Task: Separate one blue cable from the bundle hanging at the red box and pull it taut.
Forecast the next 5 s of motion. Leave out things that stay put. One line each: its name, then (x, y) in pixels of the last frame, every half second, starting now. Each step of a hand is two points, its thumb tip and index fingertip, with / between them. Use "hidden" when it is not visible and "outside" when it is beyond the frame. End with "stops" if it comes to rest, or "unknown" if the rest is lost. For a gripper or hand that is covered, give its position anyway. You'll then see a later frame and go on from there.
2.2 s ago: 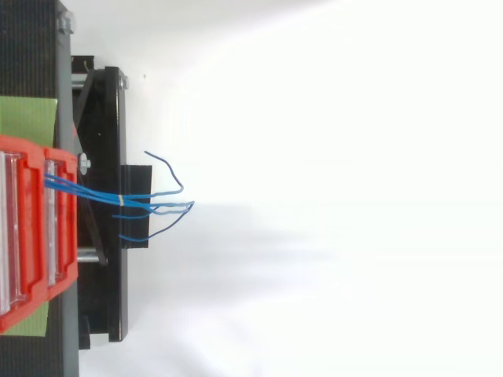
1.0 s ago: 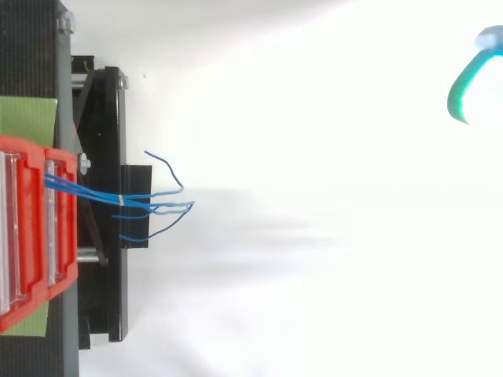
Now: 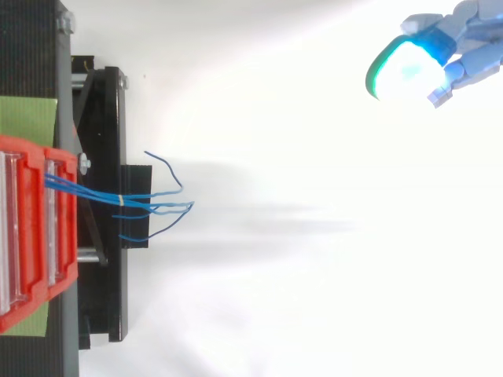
blue cable: (135, 196) (135, 196) (135, 196) (135, 196) (135, 196) (135, 196) (135, 196) (135, 196) (135, 196) (133, 209) (131, 225)
blue cable bundle: (141, 206) (141, 206) (141, 206) (141, 206) (141, 206) (141, 206) (141, 206) (141, 206) (141, 206) (139, 217) (137, 230)
robot hand: (486, 98)/(388, 93) (472, 95)/(372, 90) (459, 92)/(356, 88) (443, 91)/(343, 86) (423, 91)/(334, 85) (377, 99)/(297, 86) (325, 109)/(253, 88) (275, 128)/(209, 99) (238, 186)/(164, 150) (222, 225)/(143, 193) (220, 243)/(142, 222)

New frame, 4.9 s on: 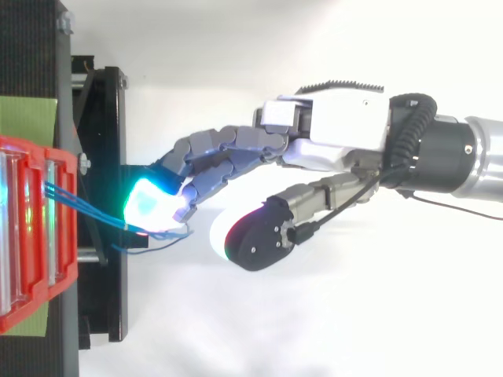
blue cable: (130, 226) (132, 220) (133, 227) (133, 233) (136, 239) (135, 238) (135, 240) (134, 237) (132, 226) (130, 247) (134, 244)
blue cable bundle: (137, 231) (139, 227) (138, 233) (137, 238) (135, 244) (135, 244) (133, 246) (132, 242) (132, 232) (129, 252) (131, 250)
robot hand: (220, 246)/(141, 224) (218, 233)/(146, 213) (212, 244)/(144, 221) (206, 255)/(143, 229) (203, 263)/(140, 234) (200, 251)/(138, 230) (192, 255)/(130, 232) (187, 259)/(126, 235) (185, 251)/(126, 233) (179, 287)/(119, 258) (167, 268)/(123, 257)

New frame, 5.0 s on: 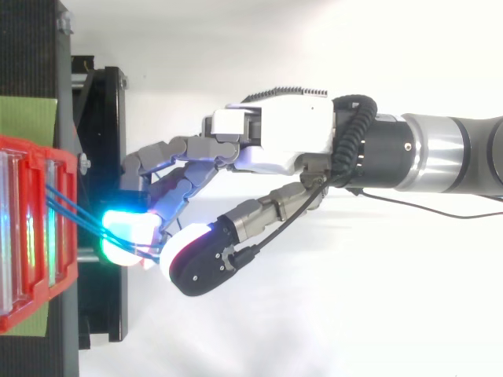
blue cable: (134, 244) (145, 247) (157, 250) (164, 249) (165, 244) (180, 238) (186, 231) (186, 221) (187, 218) (188, 218) (193, 212)
blue cable bundle: (131, 250) (139, 249) (146, 249) (152, 247) (155, 241) (168, 238) (173, 231) (176, 221) (176, 218) (177, 218) (181, 212)
robot hand: (167, 268)/(123, 257) (174, 275)/(137, 262) (180, 283)/(151, 267) (186, 288)/(163, 270) (193, 287)/(170, 266) (208, 282)/(186, 258) (214, 271)/(194, 250) (229, 273)/(199, 240) (215, 251)/(197, 236) (214, 249)/(200, 233) (221, 241)/(209, 227)

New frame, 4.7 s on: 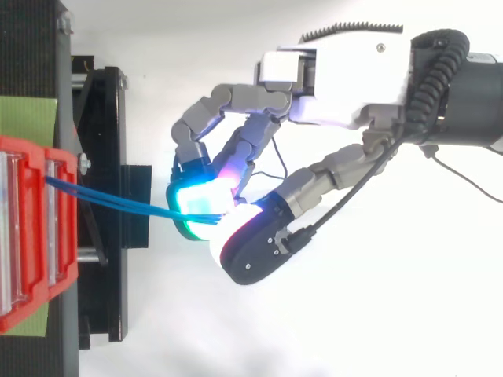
blue cable: (189, 217) (196, 208) (202, 200) (209, 185) (222, 153) (221, 150) (221, 150) (221, 148) (220, 151) (221, 155) (224, 158)
blue cable bundle: (178, 217) (184, 208) (189, 200) (196, 187) (210, 156) (208, 154) (208, 155) (208, 159) (207, 161) (207, 164) (209, 166)
robot hand: (217, 251)/(200, 231) (223, 234)/(214, 224) (229, 219)/(225, 216) (240, 207)/(234, 195) (273, 189)/(257, 157) (265, 164)/(258, 150) (265, 167)/(258, 149) (277, 184)/(259, 149) (263, 151)/(254, 152) (261, 156)/(256, 153) (263, 163)/(259, 154)

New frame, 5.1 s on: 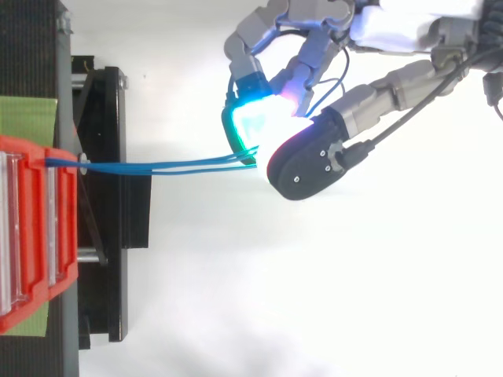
blue cable: (225, 158) (222, 157) (223, 157) (224, 157) (223, 153) (221, 143) stops
blue cable bundle: (209, 167) (207, 172) (207, 173) (207, 173) (200, 180) (169, 184) (154, 183) stops
robot hand: (264, 164)/(259, 154) (282, 190)/(265, 157) (276, 179)/(264, 158) (263, 159)/(262, 158) (262, 157)/(258, 156) (260, 147)/(253, 149) stops

